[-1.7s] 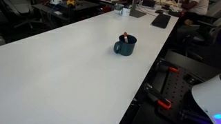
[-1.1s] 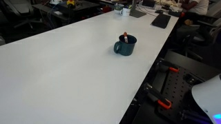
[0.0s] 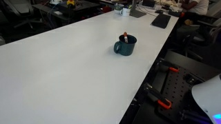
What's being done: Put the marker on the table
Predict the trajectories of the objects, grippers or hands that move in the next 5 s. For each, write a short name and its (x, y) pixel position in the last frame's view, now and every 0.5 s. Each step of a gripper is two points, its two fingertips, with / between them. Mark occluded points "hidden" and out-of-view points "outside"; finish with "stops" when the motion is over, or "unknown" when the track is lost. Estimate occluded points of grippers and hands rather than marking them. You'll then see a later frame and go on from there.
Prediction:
gripper: outside outside outside (148, 3)/(136, 2) (145, 12)/(132, 12) (143, 14)/(131, 14) (142, 18)/(129, 19) (136, 20)/(124, 21) (135, 21)/(123, 22) (135, 25)/(124, 27) (136, 28)/(124, 29)

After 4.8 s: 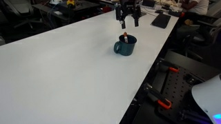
white marker with orange cap: (126, 41) (126, 41) (126, 41) (126, 41) (126, 41) (127, 41) (127, 41) (128, 41) (129, 40) (128, 39) (124, 30)
gripper: (136, 27)/(124, 29) (136, 28)/(125, 30) (137, 28)/(125, 30) (136, 30)/(125, 33) (133, 33)/(124, 35) (132, 34)/(124, 36) (130, 35)/(127, 36) (129, 34)/(126, 34) (129, 34)/(126, 34) (128, 33)/(125, 33) (123, 23)/(121, 23)

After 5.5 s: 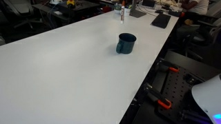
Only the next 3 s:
white marker with orange cap: (123, 12) (124, 17) (125, 21) (126, 26) (126, 30) (126, 34) (126, 37)
gripper: (124, 4)/(121, 4) (125, 2)/(123, 1) (127, 10)/(124, 10) (127, 20)/(125, 20) (127, 29)/(125, 29) (127, 30)/(125, 30) (129, 30)/(123, 31)

